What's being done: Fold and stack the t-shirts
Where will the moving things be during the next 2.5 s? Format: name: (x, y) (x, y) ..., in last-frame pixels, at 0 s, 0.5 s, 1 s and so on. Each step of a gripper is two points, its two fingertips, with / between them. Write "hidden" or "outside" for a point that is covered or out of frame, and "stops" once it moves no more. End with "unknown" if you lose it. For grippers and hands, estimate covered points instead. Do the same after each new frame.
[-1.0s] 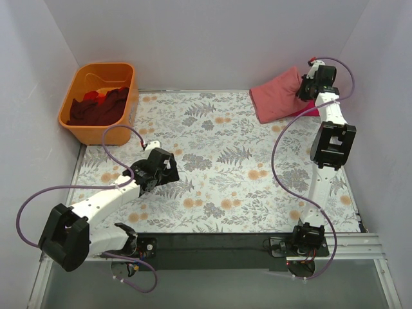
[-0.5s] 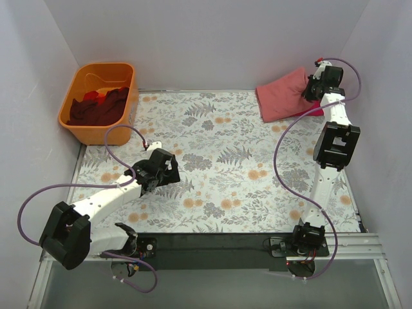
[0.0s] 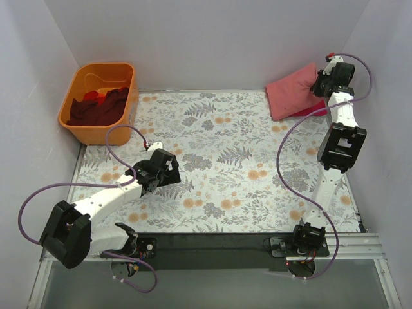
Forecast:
folded pink t-shirt: (295, 93) (299, 95) (302, 100) stops
robot's left gripper: (156, 180)/(176, 176) (156, 180)/(177, 177) (157, 181)/(178, 177) (157, 175)/(178, 171) (146, 164)/(169, 158) (135, 164)/(158, 155)
robot's right gripper: (313, 89)/(313, 89) (320, 91)/(320, 91) (325, 96)/(335, 97) (320, 84)/(337, 87) (319, 108)/(345, 113) (308, 148)/(336, 151)

